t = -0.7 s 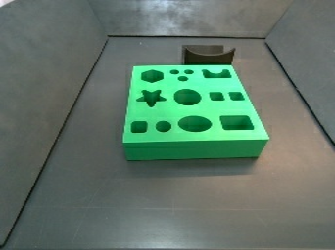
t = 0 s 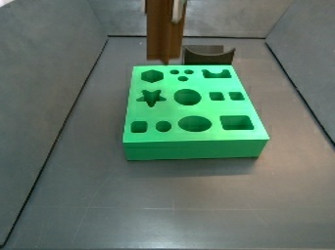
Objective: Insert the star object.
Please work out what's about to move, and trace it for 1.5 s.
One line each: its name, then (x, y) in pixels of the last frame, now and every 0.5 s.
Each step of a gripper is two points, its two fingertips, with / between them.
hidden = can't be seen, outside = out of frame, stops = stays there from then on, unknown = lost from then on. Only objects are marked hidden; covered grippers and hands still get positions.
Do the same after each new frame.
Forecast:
brown star-shaped peg: (165, 27) (153, 56) (151, 74) (148, 90)
robot gripper: (146, 13)/(176, 21) (137, 50)/(161, 59) (135, 68)/(159, 77) (131, 91)/(153, 101)

